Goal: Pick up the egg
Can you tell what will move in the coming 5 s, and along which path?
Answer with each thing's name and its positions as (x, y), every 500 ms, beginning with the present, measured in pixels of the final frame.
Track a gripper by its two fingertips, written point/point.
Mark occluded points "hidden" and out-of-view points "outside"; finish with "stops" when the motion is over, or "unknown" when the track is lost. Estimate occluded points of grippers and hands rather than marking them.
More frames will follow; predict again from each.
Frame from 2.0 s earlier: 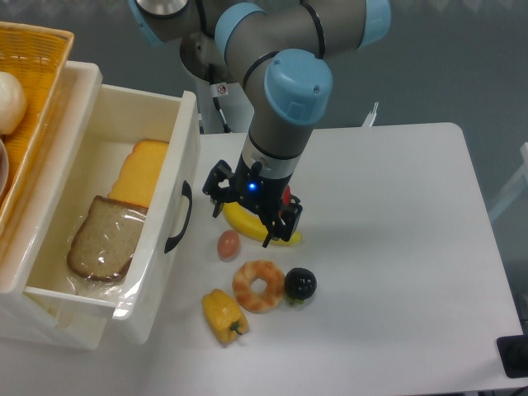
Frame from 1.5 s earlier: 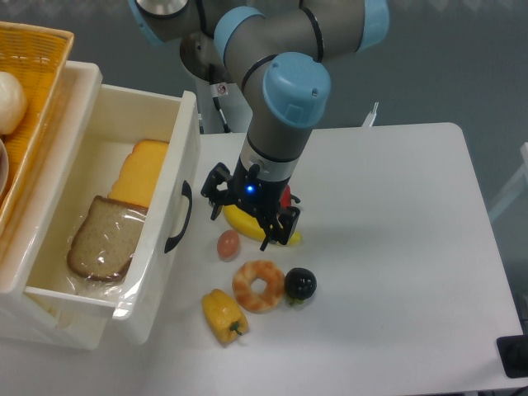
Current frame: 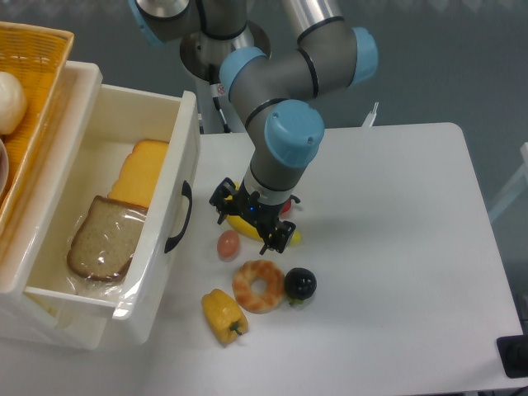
brown egg: (229, 245) (229, 245) (229, 245) (229, 245) (229, 245) (229, 245) (229, 245) (227, 245) (222, 246) (208, 263) (193, 284)
gripper: (262, 249)/(224, 221) (266, 253)/(230, 225) (258, 251)/(227, 220) (251, 253)/(221, 222) (248, 252)/(219, 221) (239, 254)/(211, 222) (240, 250)/(213, 218) (239, 250)/(214, 221) (238, 248)/(220, 228) (235, 246)/(223, 232) (248, 260)/(219, 229)

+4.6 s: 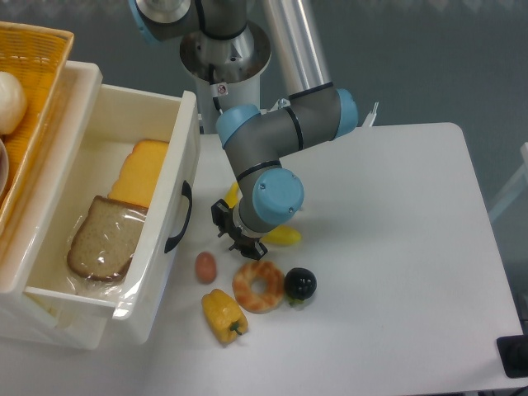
brown egg: (205, 267) (191, 286) (205, 288) (205, 290) (205, 290) (204, 293) (200, 299) (199, 301) (199, 301) (198, 299) (199, 297)
yellow bell pepper: (224, 316) (224, 316) (225, 318) (225, 319) (225, 323) (224, 331) (222, 336) (220, 339) (217, 342) stops
gripper: (234, 245)/(223, 232) (247, 260)/(218, 229) (237, 285)/(209, 250) (222, 288)/(197, 251) (221, 295)/(195, 259) (216, 303)/(195, 265) (215, 305)/(201, 264) (212, 307)/(201, 264) (204, 311)/(195, 270) (202, 310)/(194, 274) (200, 306)/(194, 276)

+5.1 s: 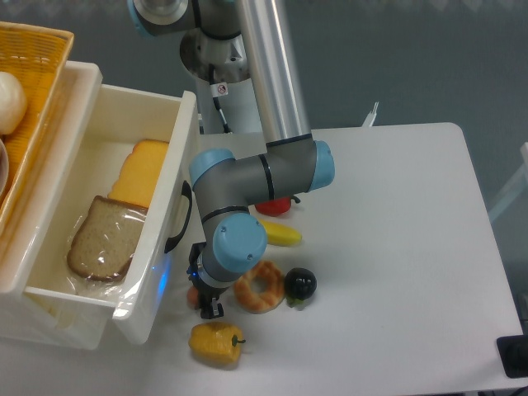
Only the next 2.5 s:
brown egg: (199, 296) (199, 292) (202, 291) (219, 287) (247, 276) (276, 266)
gripper: (200, 305)/(194, 277) (201, 303)/(195, 277) (203, 300)/(199, 278) (222, 297)/(217, 277) (257, 285)/(248, 266) (285, 278)/(274, 259)

